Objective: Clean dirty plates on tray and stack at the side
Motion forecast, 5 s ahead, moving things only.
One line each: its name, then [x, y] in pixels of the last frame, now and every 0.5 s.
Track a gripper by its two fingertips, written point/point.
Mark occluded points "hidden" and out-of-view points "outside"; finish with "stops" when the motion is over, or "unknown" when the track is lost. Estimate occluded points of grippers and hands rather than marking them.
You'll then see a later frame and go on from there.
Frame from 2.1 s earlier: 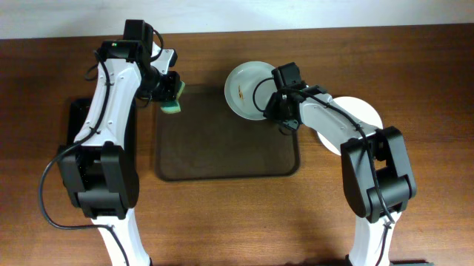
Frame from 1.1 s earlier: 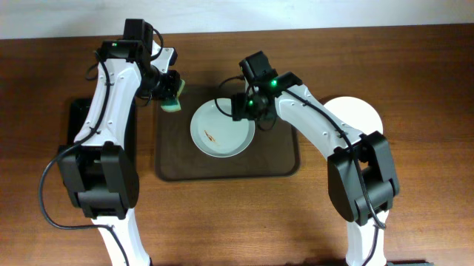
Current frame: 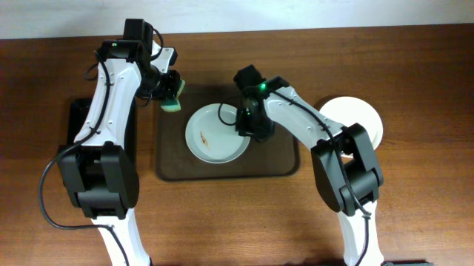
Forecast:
white plate with sauce stain: [218, 133] [208, 130] [209, 127] [210, 125] [210, 123] [209, 124] [209, 127] [209, 129] [209, 124] [209, 124] [208, 129]
green and yellow sponge: [173, 96] [176, 100] [187, 113] [193, 121] [193, 122] [194, 125] [198, 129] [200, 131] [195, 117] [200, 117] [194, 132]
robot's left gripper: [175, 95]/[175, 95] [175, 95]/[175, 95] [179, 105]/[179, 105] [197, 126]/[197, 126] [209, 121]/[209, 121] [196, 131]/[196, 131] [198, 112]/[198, 112] [206, 131]/[206, 131] [192, 129]/[192, 129] [201, 112]/[201, 112] [201, 132]/[201, 132]
robot's right gripper: [244, 134]/[252, 136] [232, 120]/[240, 119] [240, 130]/[241, 130] stops

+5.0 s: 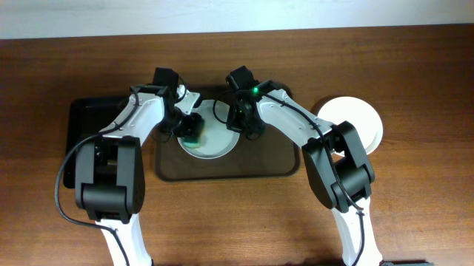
white plate with sauce stain: [208, 129] [213, 125] [231, 123] [249, 121] [242, 126] [236, 130] [276, 129] [328, 127] [349, 126] stops
green and yellow sponge: [193, 134] [196, 115] [182, 109] [168, 103] [167, 103] [167, 103] [166, 102] [165, 102] [137, 108] [100, 129] [106, 148]
robot's left gripper: [199, 133]/[199, 133] [197, 117]/[197, 117] [193, 122]/[193, 122] [171, 103]/[171, 103] [169, 103]/[169, 103] [169, 103]/[169, 103] [169, 103]/[169, 103] [167, 102]/[167, 102] [147, 94]/[147, 94] [95, 135]/[100, 133] [87, 116]/[122, 103]
robot's right gripper: [239, 129]/[240, 129] [239, 129]/[239, 129] [238, 130]/[239, 130] [279, 110]/[279, 110] [266, 97]/[266, 97] [261, 111]/[262, 110] [326, 99]/[326, 99] [386, 139]/[386, 139] [360, 128]/[383, 143] [334, 104]/[367, 116] [341, 96]/[377, 107]

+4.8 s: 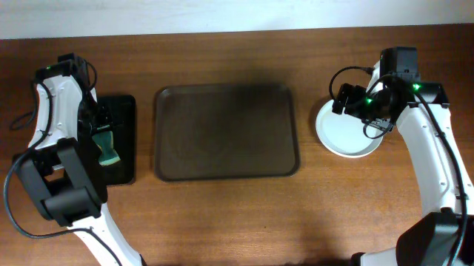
robot's left gripper: [86, 143]/[121, 132] [93, 87]/[131, 76] [94, 87]/[132, 76] [95, 87]/[132, 76] [95, 87]/[132, 76] [95, 87]/[132, 76] [92, 85]/[130, 74] [103, 131]/[146, 130] [116, 167]/[157, 166] stops
robot's right gripper: [334, 105]/[367, 117] [372, 86]/[421, 93] [381, 96]/[433, 103] [362, 143]/[408, 144] [343, 154]/[384, 151] [336, 160]/[375, 158] stops

